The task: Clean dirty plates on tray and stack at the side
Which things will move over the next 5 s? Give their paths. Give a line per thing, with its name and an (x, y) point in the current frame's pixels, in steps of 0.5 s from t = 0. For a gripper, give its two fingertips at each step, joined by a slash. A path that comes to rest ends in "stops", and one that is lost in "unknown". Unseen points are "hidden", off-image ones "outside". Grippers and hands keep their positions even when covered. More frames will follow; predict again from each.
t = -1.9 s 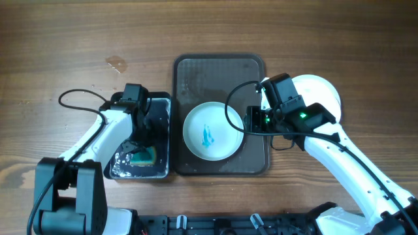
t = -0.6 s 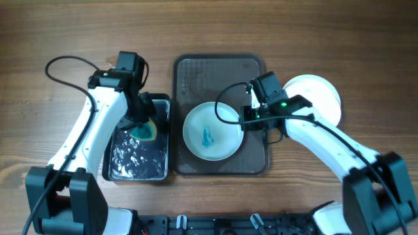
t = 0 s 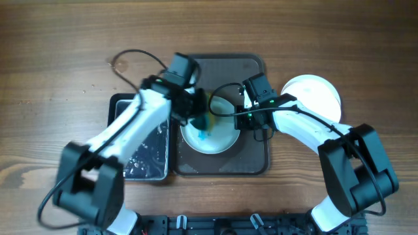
white plate with blue smear: (210, 125) (210, 124) (213, 120) (215, 120) (215, 121) (215, 121) (208, 118) (177, 102) (158, 92) (157, 91) hidden
green and yellow sponge: (204, 117) (207, 129) (203, 126) (220, 132) (193, 137) (167, 143) (146, 148) stops
robot's left gripper: (202, 110)/(202, 110) (197, 129)/(197, 129) (211, 117)/(211, 117) (221, 128)/(222, 128) (182, 114)/(182, 114) (142, 144)/(148, 141) (111, 120)/(132, 105) (88, 111)/(115, 86) stops
robot's right gripper: (239, 122)/(239, 122) (239, 122)/(239, 122) (242, 120)/(242, 120) (241, 122)/(241, 122) (239, 123)/(239, 123) (240, 124)/(240, 124) (230, 104)/(230, 104) (181, 105)/(182, 104) (170, 82)/(171, 82) (168, 85)/(168, 85) (168, 85)/(168, 85)

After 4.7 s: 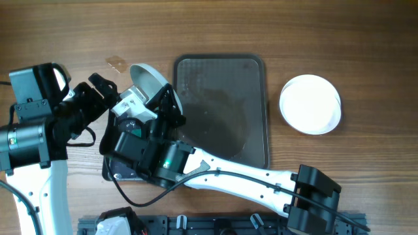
white plate with blue smear: (157, 91) hidden hidden (292, 82) (311, 106) (311, 102) stops
robot's right gripper: (168, 85)/(168, 85) (168, 85)/(168, 85) (230, 63)/(230, 63) (332, 109)/(332, 109) (330, 107)/(338, 113) (314, 131)/(314, 132) (293, 111)/(304, 113) (283, 119)/(316, 106) (298, 121)/(338, 113) (295, 119)/(333, 114) (293, 122)/(329, 117)

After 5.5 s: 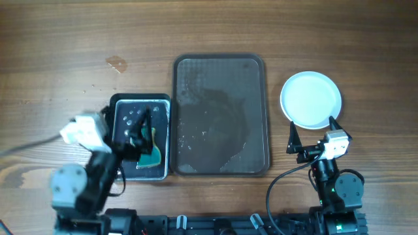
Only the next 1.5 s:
robot's left gripper: (111, 109)/(147, 111) (123, 120)/(155, 124) (129, 124)/(159, 127) (129, 124)/(159, 127)

